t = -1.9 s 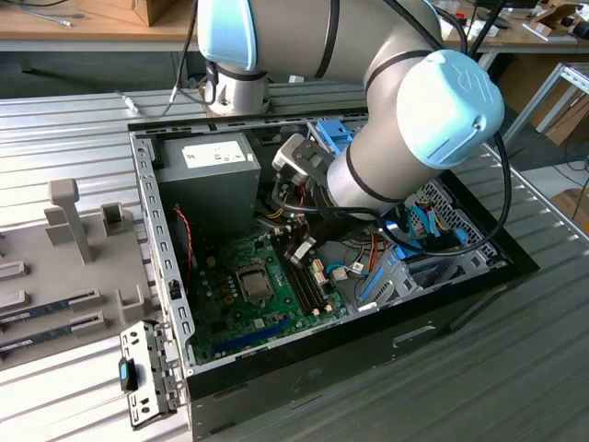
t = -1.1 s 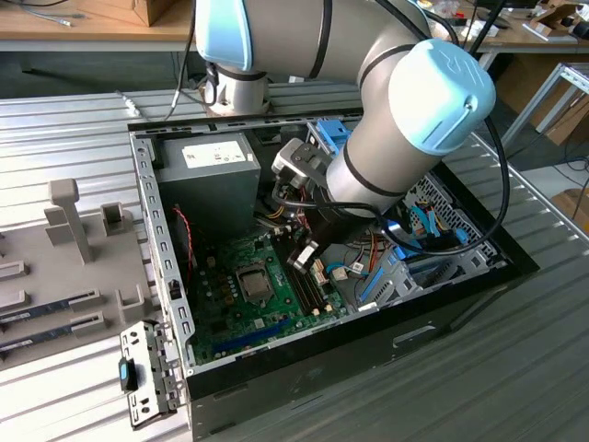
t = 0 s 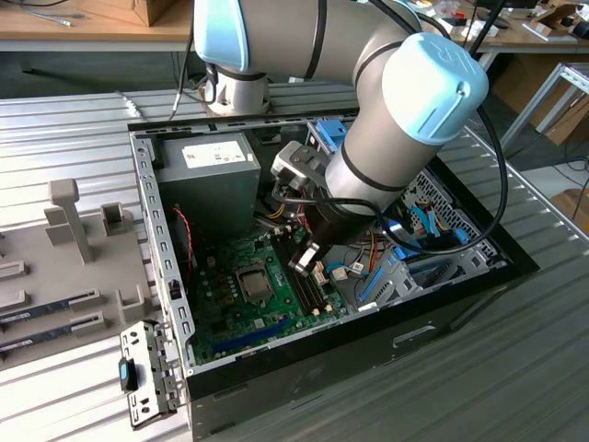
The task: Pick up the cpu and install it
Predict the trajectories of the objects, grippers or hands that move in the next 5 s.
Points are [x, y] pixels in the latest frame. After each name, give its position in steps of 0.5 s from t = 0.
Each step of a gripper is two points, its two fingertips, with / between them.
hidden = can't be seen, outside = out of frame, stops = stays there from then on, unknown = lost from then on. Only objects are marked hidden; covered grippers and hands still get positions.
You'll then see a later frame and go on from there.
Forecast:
gripper: [298, 268]/[298, 268] [303, 269]/[303, 269] [303, 268]/[303, 269] [297, 256]/[297, 256] [291, 244]/[291, 244] [283, 233]/[283, 233] [277, 226]/[276, 226] [268, 225]/[268, 226] [261, 226]/[261, 226] [261, 229]/[261, 229] [263, 232]/[263, 232]

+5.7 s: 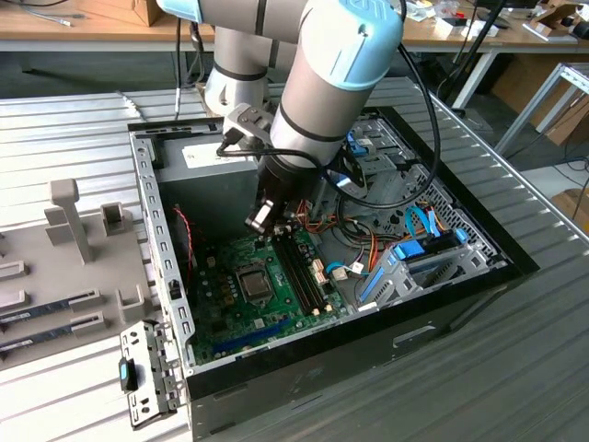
gripper: [264, 230]/[264, 230] [265, 231]/[265, 232] [266, 235]/[266, 235] [268, 239]/[268, 239] [270, 242]/[269, 243] [271, 247]/[271, 247] [272, 249]/[272, 250] [271, 254]/[271, 255] [272, 260]/[271, 261] [274, 266]/[274, 266] [275, 270]/[275, 270]

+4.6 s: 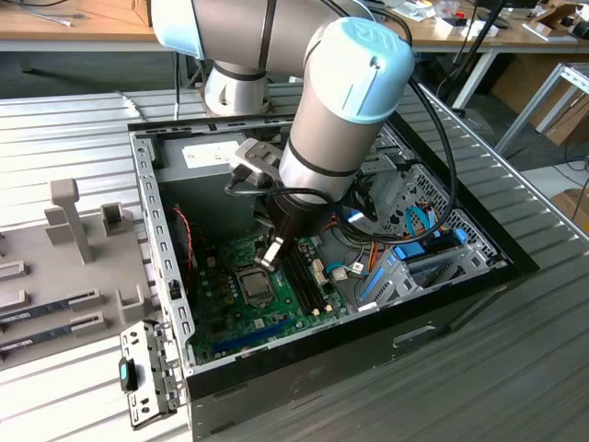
gripper: [274, 267]/[274, 268] [275, 270]/[275, 270] [275, 274]/[275, 274] [274, 279]/[274, 279] [277, 286]/[277, 286] [278, 291]/[278, 291] [281, 292]/[281, 292] [285, 291]/[285, 292] [281, 290]/[281, 290] [279, 287]/[279, 287] [278, 286]/[278, 287]

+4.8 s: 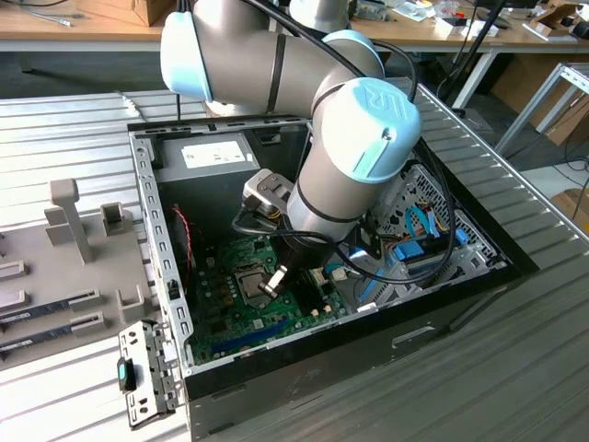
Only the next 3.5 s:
gripper: [278, 286]/[278, 287] [278, 286]/[278, 286] [277, 285]/[277, 286] [278, 283]/[278, 283] [285, 278]/[284, 278] [291, 267]/[290, 267] [295, 255]/[294, 255] [295, 253]/[295, 253]

